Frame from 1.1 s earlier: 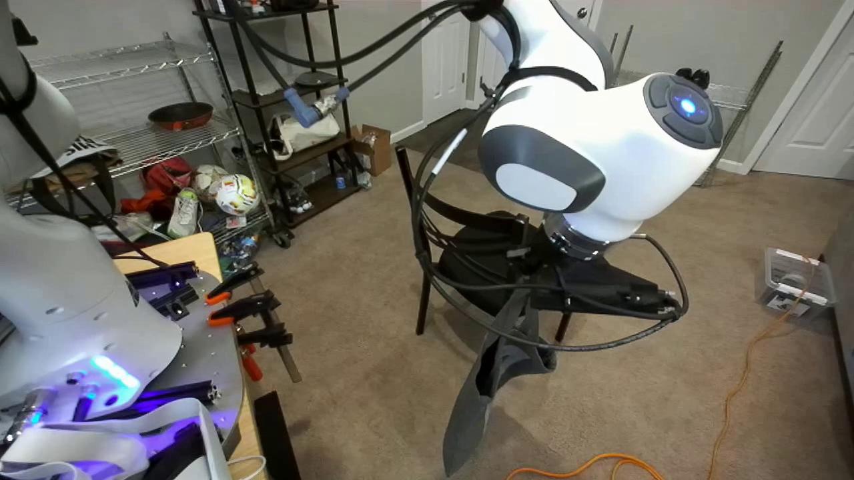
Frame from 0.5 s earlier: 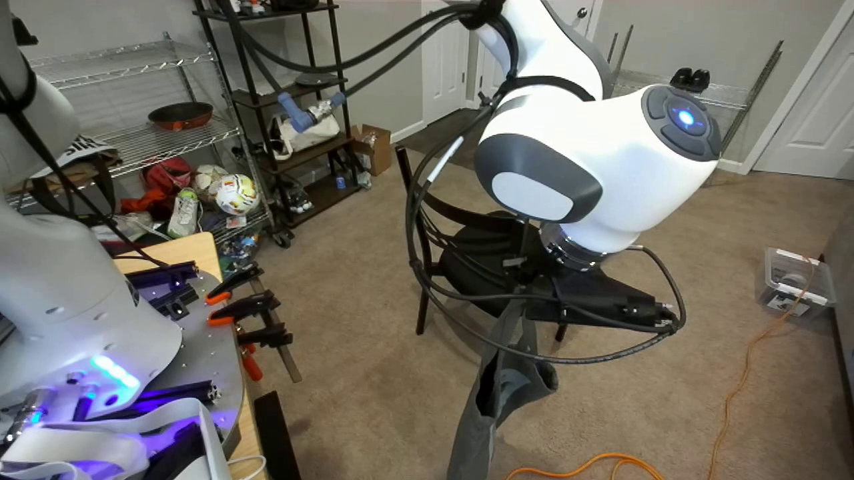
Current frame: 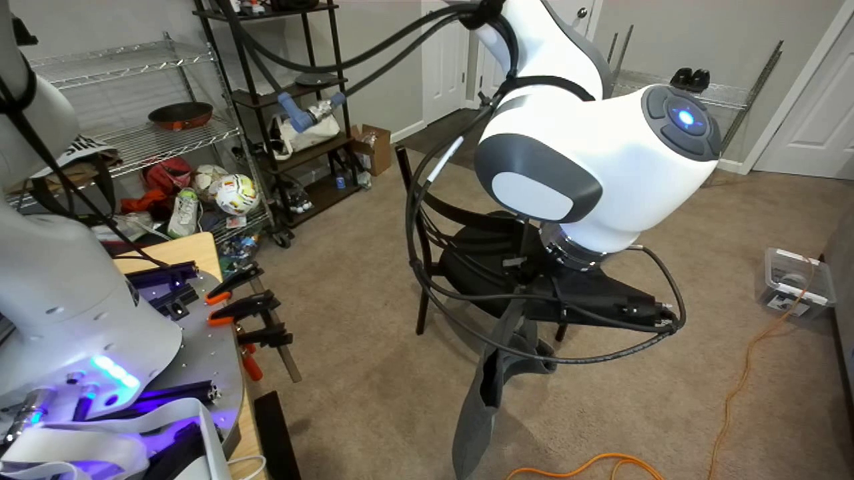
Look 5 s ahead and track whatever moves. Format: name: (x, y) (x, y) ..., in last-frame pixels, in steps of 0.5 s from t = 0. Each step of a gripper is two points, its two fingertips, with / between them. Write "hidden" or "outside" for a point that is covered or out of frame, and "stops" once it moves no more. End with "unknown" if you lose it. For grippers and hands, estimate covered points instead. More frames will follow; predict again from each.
gray tote bag: (495, 385) (496, 387) (498, 388) (504, 376) (527, 370) (546, 355) (550, 336) (545, 307) (536, 298) (529, 295) (524, 296)
gripper: (527, 292)/(523, 291) (527, 292)/(523, 291) (527, 292)/(523, 291) (538, 280)/(534, 280) (564, 261)/(560, 262) (586, 241)/(582, 242) (594, 216)/(590, 218) (572, 192)/(568, 193) (557, 187)/(554, 188) (550, 189)/(547, 191) (536, 183)/(532, 184)

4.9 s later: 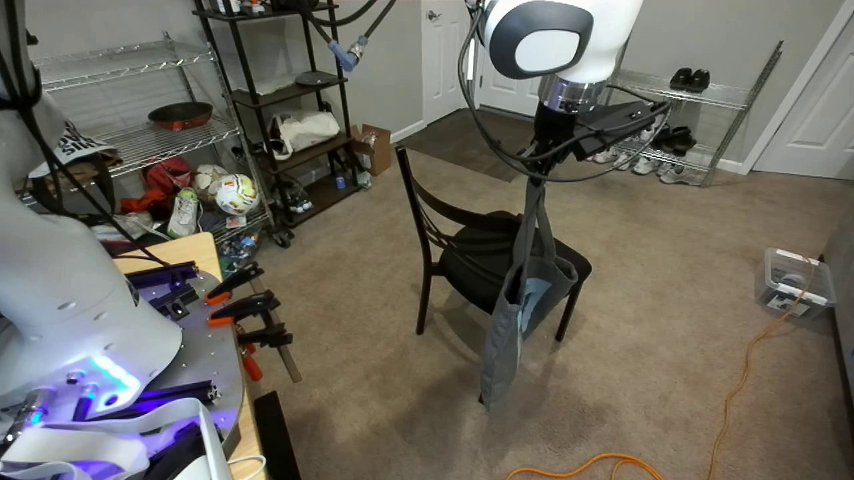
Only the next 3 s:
gray tote bag: (526, 296) (512, 298) (499, 299) (499, 301) (498, 301) (498, 303) (492, 316)
gripper: (538, 183)/(535, 185) (511, 187)/(508, 188) (494, 188)/(491, 189) (496, 194)/(493, 195) (495, 194)/(492, 196) stops

